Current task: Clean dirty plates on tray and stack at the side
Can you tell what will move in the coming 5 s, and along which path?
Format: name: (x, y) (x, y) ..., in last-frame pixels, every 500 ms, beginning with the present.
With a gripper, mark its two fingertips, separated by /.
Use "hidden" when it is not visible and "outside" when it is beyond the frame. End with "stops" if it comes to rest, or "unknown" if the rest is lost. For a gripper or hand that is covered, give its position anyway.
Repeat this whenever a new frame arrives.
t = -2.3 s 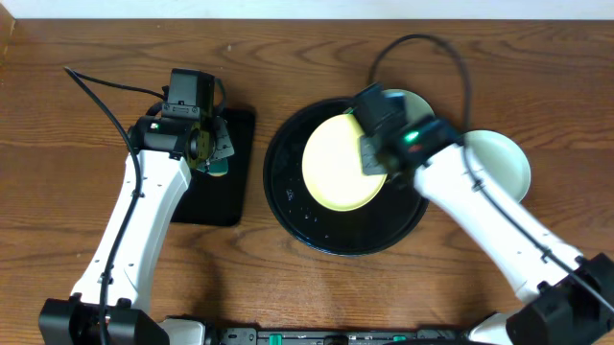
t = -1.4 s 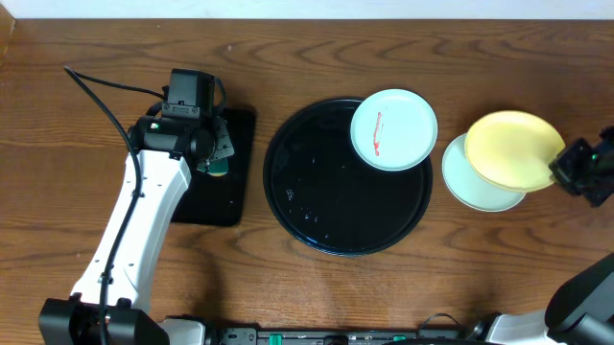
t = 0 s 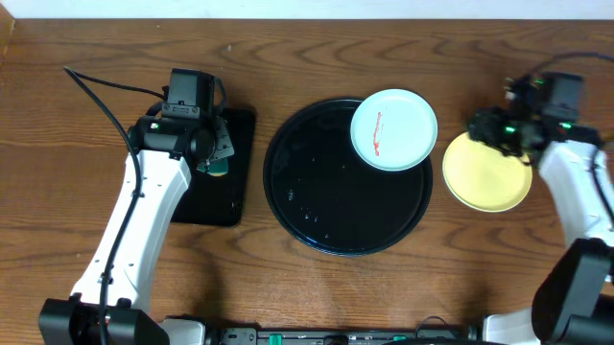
mint green plate: (393, 129) (384, 138) (375, 146) (355, 155) (334, 171) stops
green and yellow sponge: (216, 155) (216, 155) (216, 155) (216, 155) (216, 155) (220, 154) (243, 146) (270, 151) (300, 164) (332, 180) (325, 153)
robot's left gripper: (203, 147)/(206, 146) (203, 147)/(206, 146) (203, 147)/(206, 146) (203, 147)/(206, 146) (203, 147)/(206, 146) (207, 147)/(210, 146) (225, 141)/(227, 140) (279, 153)/(281, 152) (306, 160)/(309, 160) (331, 180)/(333, 180) (316, 146)/(318, 145)
robot's right gripper: (463, 122)/(483, 130) (422, 127)/(439, 129) (426, 136)/(426, 136) (389, 152)/(389, 152) (376, 173)/(376, 173) (373, 178)/(382, 180) (372, 184)/(372, 184) stops

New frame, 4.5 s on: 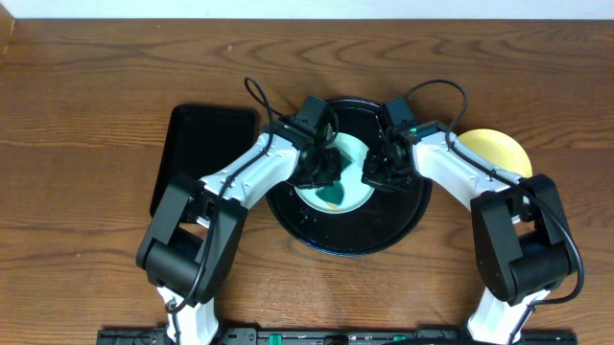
green and yellow sponge: (332, 180) (325, 153) (316, 158) (335, 159) (322, 154) (324, 164) (336, 162) (311, 162) (318, 172) (298, 150) (247, 132)
robot's left gripper: (331, 180)/(333, 180) (316, 146)/(318, 145) (308, 156)/(311, 155) (331, 159)/(334, 160) (308, 134)/(310, 134) (327, 171)/(330, 172) (332, 149)/(334, 150) (295, 161)/(297, 161) (329, 175)/(331, 175) (288, 152)/(290, 151) (234, 130)/(237, 128)
robot's right gripper: (372, 184)/(372, 184) (372, 184)/(372, 184) (372, 184)/(372, 184) (371, 184)/(371, 184) (371, 184)/(371, 184) (371, 184)/(371, 184) (371, 184)/(371, 184) (368, 185)/(368, 185) (368, 186)/(368, 186) (367, 186)/(367, 186) (370, 171)/(370, 171)

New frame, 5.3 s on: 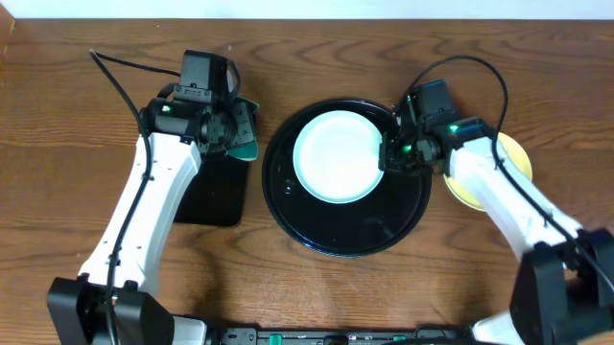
mint green plate: (340, 156) (349, 148) (357, 139) (372, 132) (409, 131) (445, 129) (509, 165) (502, 175) (497, 174) stops
green and yellow sponge: (244, 130) (229, 139) (214, 147) (202, 154) stops
robot's left gripper: (235, 131)/(237, 131) (235, 135)/(238, 134) (206, 134)/(209, 133) (198, 153)/(200, 152) (184, 159)/(217, 150) (192, 133)/(227, 121) (197, 134)/(232, 122) (198, 134)/(232, 121) (192, 141)/(229, 130) (172, 135)/(217, 123) (172, 135)/(217, 122)
robot's right gripper: (382, 160)/(382, 160) (391, 155)/(391, 155) (393, 144)/(393, 144) (400, 140)/(400, 140) (402, 145)/(402, 145) (490, 149)/(490, 149) (554, 200)/(554, 200) (535, 205)/(537, 208) (531, 179)/(547, 197) (530, 173)/(559, 195) (550, 193)/(576, 219)

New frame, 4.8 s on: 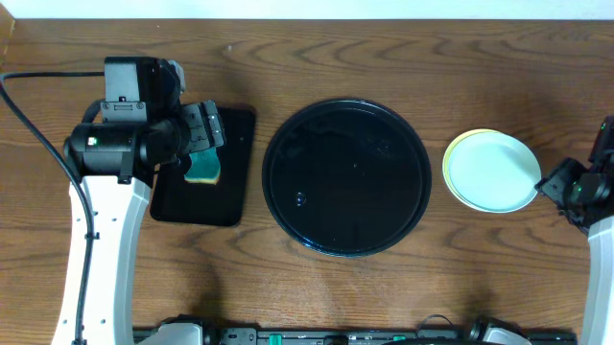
robot's left gripper: (172, 135)/(217, 123) (172, 135)/(217, 122) (172, 135)/(217, 122) (172, 135)/(217, 123) (172, 135)/(217, 123) (172, 135)/(217, 123) (172, 135)/(217, 123) (172, 135)/(217, 122) (172, 135)/(217, 122) (171, 135)/(217, 122) (149, 169)/(203, 170)
robot's right gripper: (556, 185)/(587, 214) (539, 199)/(561, 222) (528, 208)/(549, 229) (521, 201)/(541, 220) (493, 152)/(536, 174) (486, 153)/(536, 160) (441, 172)/(498, 156) (427, 202)/(478, 191) stops

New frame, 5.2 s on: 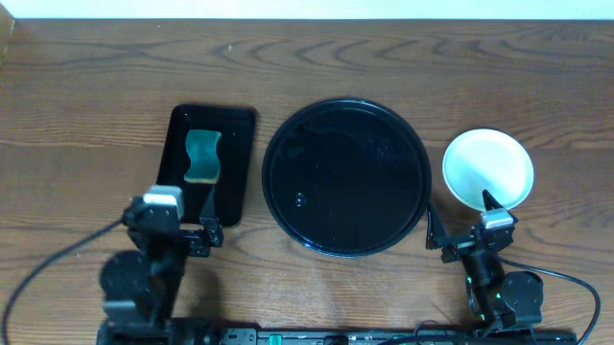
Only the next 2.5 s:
robot's left gripper: (159, 186)/(210, 188) (173, 196)/(219, 196) stops

